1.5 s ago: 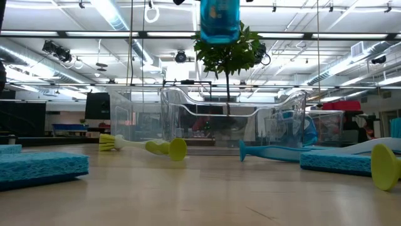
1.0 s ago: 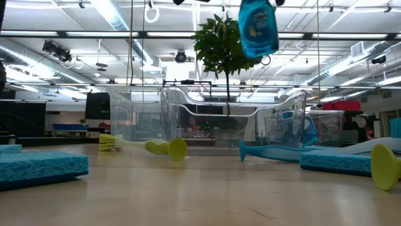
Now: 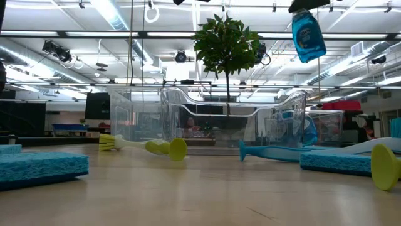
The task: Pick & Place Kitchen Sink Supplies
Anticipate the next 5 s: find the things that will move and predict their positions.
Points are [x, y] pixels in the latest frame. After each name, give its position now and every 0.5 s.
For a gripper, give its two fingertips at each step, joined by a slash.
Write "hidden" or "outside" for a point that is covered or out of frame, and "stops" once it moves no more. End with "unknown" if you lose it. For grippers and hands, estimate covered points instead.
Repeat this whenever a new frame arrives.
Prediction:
blue dish soap bottle: [308, 35] [310, 39] [313, 44] [311, 47] [306, 48] [301, 49] [294, 46] [297, 52] [297, 64] [293, 79] [291, 88]
robot's right gripper: [290, 10]/[296, 10] [297, 13]/[304, 14] [297, 19]/[304, 20] [292, 27]/[297, 27] [285, 26]/[290, 27] [282, 25]/[287, 26] [280, 23]/[285, 24] [279, 27]/[284, 29] [281, 36]/[284, 39] [272, 50]/[276, 53] [273, 63]/[278, 65]

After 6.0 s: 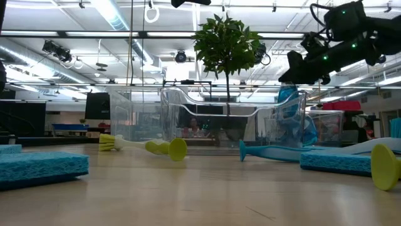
blue dish soap bottle: [290, 106] [294, 116] [296, 121] stops
robot's left gripper: [208, 3]/outside [208, 3]/outside [209, 1]/outside outside outside outside outside outside outside outside outside
robot's right gripper: [279, 80]/[284, 81] [283, 91]/[288, 92] [288, 97]/[293, 99] [287, 98]/[294, 101] [283, 86]/[293, 92] [283, 80]/[293, 85] [284, 58]/[293, 65] [274, 29]/[277, 40] outside outside outside

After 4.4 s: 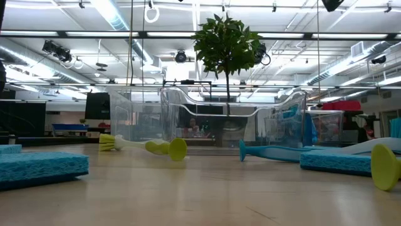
robot's right gripper: outside outside outside outside outside outside outside outside outside outside outside/[393, 44]

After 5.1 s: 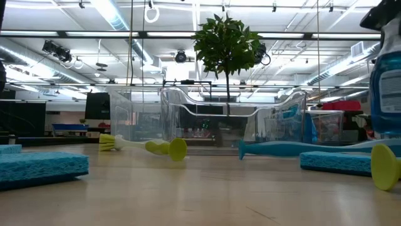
blue dish soap bottle with white label: [394, 80] [387, 65] [350, 53] [336, 62] [322, 68] [324, 77] [322, 87] [322, 102] [323, 117] [322, 121] [321, 121]
robot's right gripper: outside/[389, 47] [386, 34]/[378, 41] [350, 21]/[349, 26] [334, 35]/[338, 37] [318, 44]/[324, 45] [317, 55]/[323, 54] [315, 65]/[321, 65] [313, 80]/[319, 80] [314, 93]/[321, 93] [312, 100]/[319, 100] [308, 100]/[321, 100]

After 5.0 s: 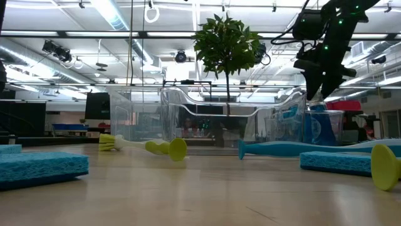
robot's right gripper: [308, 100]/[321, 100] [312, 90]/[324, 90] [307, 71]/[317, 77] [298, 39]/[300, 47] [296, 23]/[296, 25] [294, 10]/[294, 10] [289, 6]/[289, 6] [284, 3]/[284, 3] [278, 4]/[278, 4] [274, 8]/[274, 8] [275, 7]/[275, 7]

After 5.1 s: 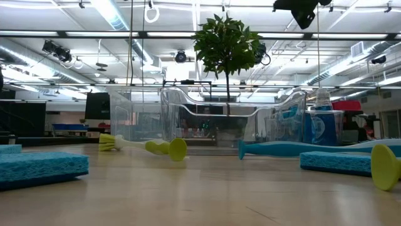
robot's left gripper: outside outside outside [44, 37]/[35, 31] [74, 74]/[45, 63] [124, 94]/[100, 93] [135, 112]/[114, 111] [131, 138]/[109, 139] [128, 147]/[110, 150] [122, 148]/[118, 148] [116, 138]/[111, 138]
robot's right gripper: [275, 7]/[275, 7] [275, 8]/[275, 8] [274, 9]/[274, 9] [274, 9]/[274, 9] [274, 9]/[274, 9] [274, 9]/[274, 9] [275, 11]/[275, 12] [276, 13]/[276, 13] [277, 14]/[276, 14] stops

